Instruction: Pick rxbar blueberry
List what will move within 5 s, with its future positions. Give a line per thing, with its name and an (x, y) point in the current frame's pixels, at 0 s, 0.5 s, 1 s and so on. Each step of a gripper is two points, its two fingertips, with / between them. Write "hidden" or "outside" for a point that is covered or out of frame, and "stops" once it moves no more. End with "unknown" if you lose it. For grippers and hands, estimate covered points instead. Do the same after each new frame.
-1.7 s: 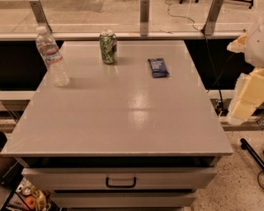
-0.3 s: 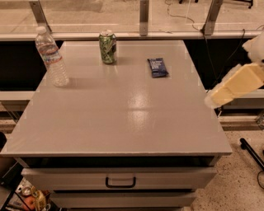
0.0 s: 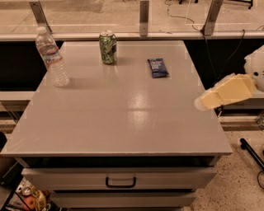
robot gripper: (198, 106)/(198, 101) (181, 102)/(182, 97) (174, 93)/(175, 88) (171, 82)/(173, 77) (159, 76)/(161, 71) (146, 72)/(149, 68) (139, 67)/(143, 63) (133, 63)/(137, 60) (132, 64)/(136, 61) (134, 66)/(137, 63) (136, 67)/(139, 64)

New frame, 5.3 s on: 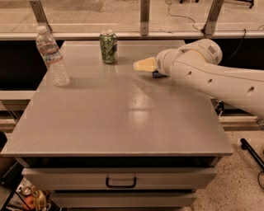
blue RXBAR snack bar: (158, 68) (158, 68) (158, 68) (158, 68) (158, 68) (158, 67) (157, 66) (157, 61) (158, 57) (162, 40) (170, 25)
robot gripper: (135, 66)/(138, 64) (134, 69)/(137, 66) (136, 73)/(139, 70) (138, 72)/(141, 70) (142, 71)/(145, 68) (147, 69)/(151, 66) (151, 67)/(155, 64) (151, 63)/(155, 60) (152, 59)/(156, 56) (158, 40)/(161, 39) (165, 26)/(167, 24)

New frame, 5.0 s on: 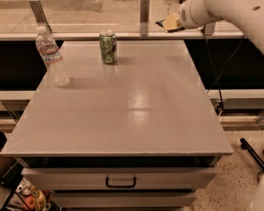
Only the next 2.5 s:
blue RXBAR snack bar: (170, 25) (170, 20) (170, 16) (169, 16) (166, 18) (165, 19)
robot gripper: (165, 26)/(167, 24) (165, 21)/(167, 19) (165, 18)/(167, 16) (165, 17)/(167, 15) (164, 20)/(166, 18) (163, 23)/(165, 20)

